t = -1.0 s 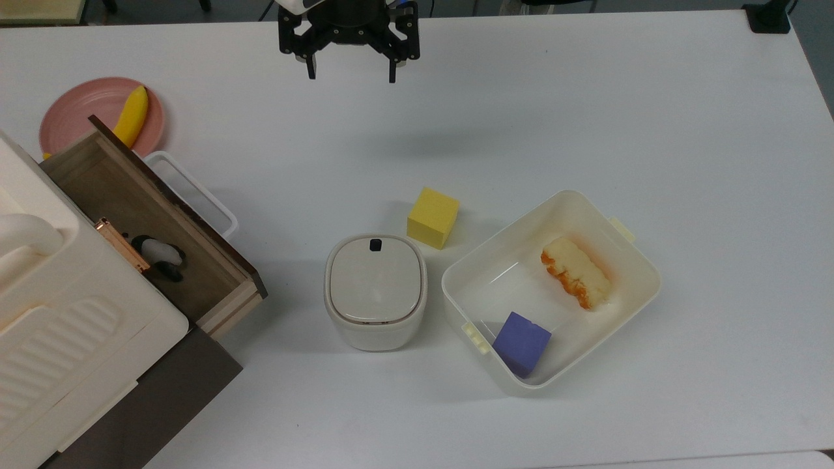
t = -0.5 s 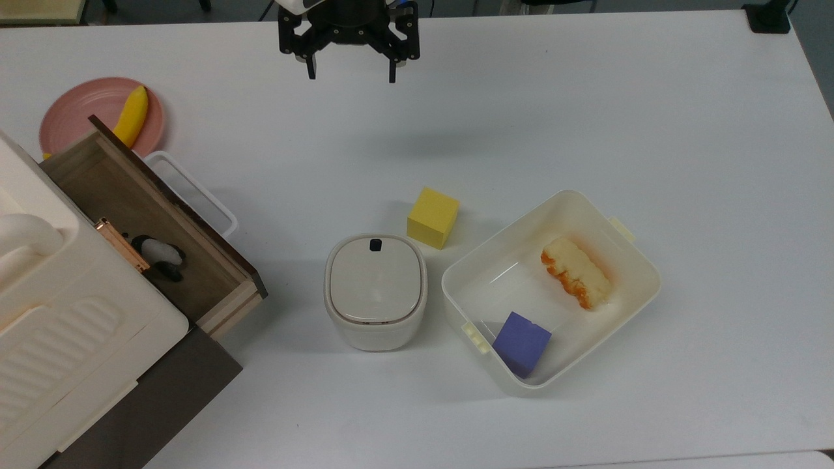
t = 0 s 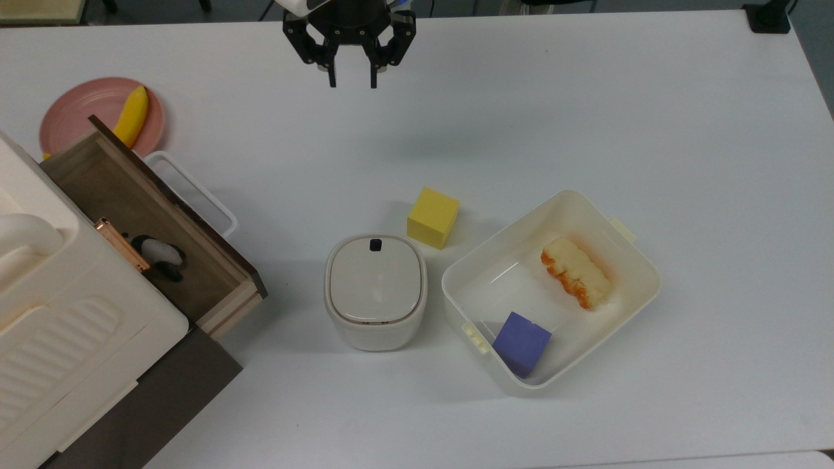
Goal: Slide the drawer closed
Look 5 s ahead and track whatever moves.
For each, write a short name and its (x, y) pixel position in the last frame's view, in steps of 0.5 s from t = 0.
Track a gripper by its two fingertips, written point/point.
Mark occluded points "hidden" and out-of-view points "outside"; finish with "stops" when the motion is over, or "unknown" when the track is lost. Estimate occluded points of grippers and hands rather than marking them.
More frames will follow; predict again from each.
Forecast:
wooden drawer with white handle: (155, 225) (155, 225) (155, 225) (155, 225) (154, 226) (153, 228) (128, 245) (104, 264) (96, 270) stops
gripper: (334, 80)/(374, 81) (355, 83)/(356, 83) (334, 93)/(335, 93) (300, 127)/(300, 127) (271, 165)/(271, 165) (229, 198)/(229, 199) (194, 220)/(194, 220) (167, 240)/(168, 241) (165, 250)/(165, 250) (203, 259)/(204, 259) (315, 228)/(315, 228)

